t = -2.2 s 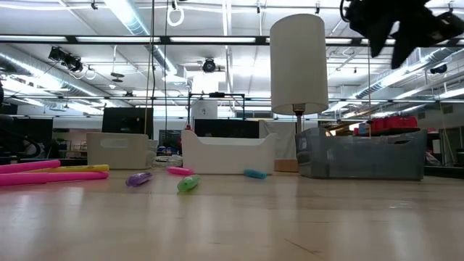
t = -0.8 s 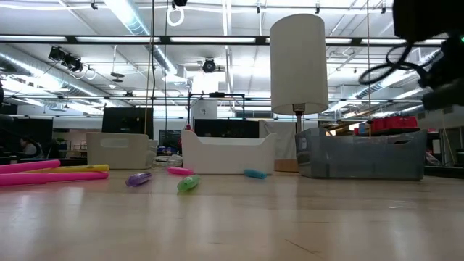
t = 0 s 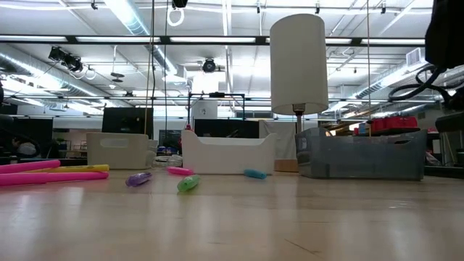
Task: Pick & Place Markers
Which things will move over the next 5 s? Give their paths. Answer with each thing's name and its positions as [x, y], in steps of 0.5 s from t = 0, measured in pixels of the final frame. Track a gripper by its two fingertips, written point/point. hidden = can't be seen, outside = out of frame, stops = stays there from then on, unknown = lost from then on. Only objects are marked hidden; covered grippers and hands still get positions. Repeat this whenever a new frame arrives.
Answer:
blue marker: hidden hidden hidden [461, 167] [451, 136] [408, 101] [330, 42] hidden hidden hidden hidden
robot's right gripper: outside outside outside outside outside outside [339, 41]/[338, 48] outside outside outside outside

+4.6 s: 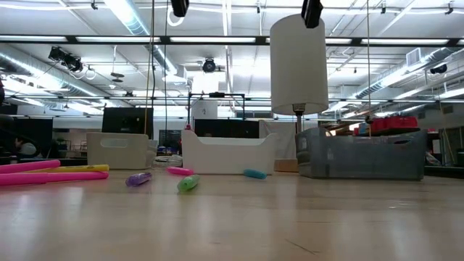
blue marker: hidden hidden hidden hidden hidden hidden hidden [103, 92] [107, 103] [111, 114] [116, 125]
robot's left gripper: outside outside outside outside outside [185, 56]/[190, 48] [139, 82]/[148, 77] [101, 95]/[112, 93] [123, 108]/[130, 105] [118, 116]/[124, 114] [115, 130]/[121, 129]

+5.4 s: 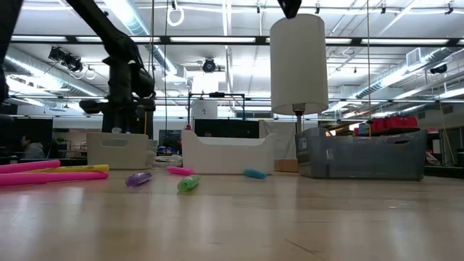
robot's left gripper: [116, 136]/[121, 136] [107, 135]/[113, 136] [104, 156]/[110, 156] [102, 156]/[119, 157] [118, 146]/[132, 146] [135, 135]/[146, 133] [143, 133]/[147, 130] [145, 124]/[148, 124] [135, 111]/[146, 109] [83, 141]/[93, 146] [83, 144]/[91, 150]
robot's right gripper: outside outside outside outside outside outside/[253, 0] stops

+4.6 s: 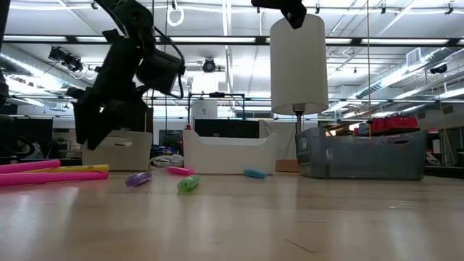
robot's left gripper: [79, 143]/[88, 149] [84, 145]/[93, 150] [83, 140]/[92, 142] [105, 107]/[112, 102] [109, 83]/[109, 72] [103, 94]/[104, 89] [80, 101]/[96, 99] [45, 103]/[66, 106] [37, 120]/[58, 126] [44, 133]/[65, 138] [33, 160]/[55, 164]
robot's right gripper: outside/[253, 1] outside/[253, 1] outside/[253, 1] outside/[253, 1] outside/[253, 1] outside/[254, 1] outside/[254, 1] outside/[253, 1] outside/[254, 2] outside/[259, 12] outside/[262, 16]

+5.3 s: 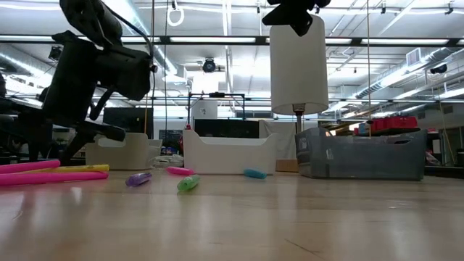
yellow marker: hidden hidden hidden [70, 136] [94, 113] [134, 73] [174, 34] hidden hidden hidden hidden
robot's left gripper: [31, 173]/[54, 176] [43, 176]/[47, 176] [62, 163]/[65, 163] [75, 142]/[78, 142] [65, 134]/[66, 134] [98, 115]/[98, 114] [177, 43]/[177, 40] outside outside outside outside
robot's right gripper: [269, 2]/[265, 20] [269, 2]/[265, 21] [270, 3]/[266, 22] [269, 2]/[266, 21] outside/[265, 20] outside/[272, 23] outside/[268, 18] outside outside outside outside

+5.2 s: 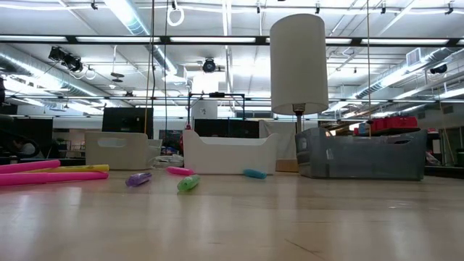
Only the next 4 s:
yellow marker: hidden hidden hidden [319, 9] [349, 32] [363, 51] [344, 74] [339, 89] [339, 102]
robot's right gripper: outside outside outside [319, 15]/[319, 16] [370, 45]/[370, 46] [389, 62]/[389, 62] [364, 83]/[363, 84] [356, 95]/[356, 95] [358, 110]/[358, 110]

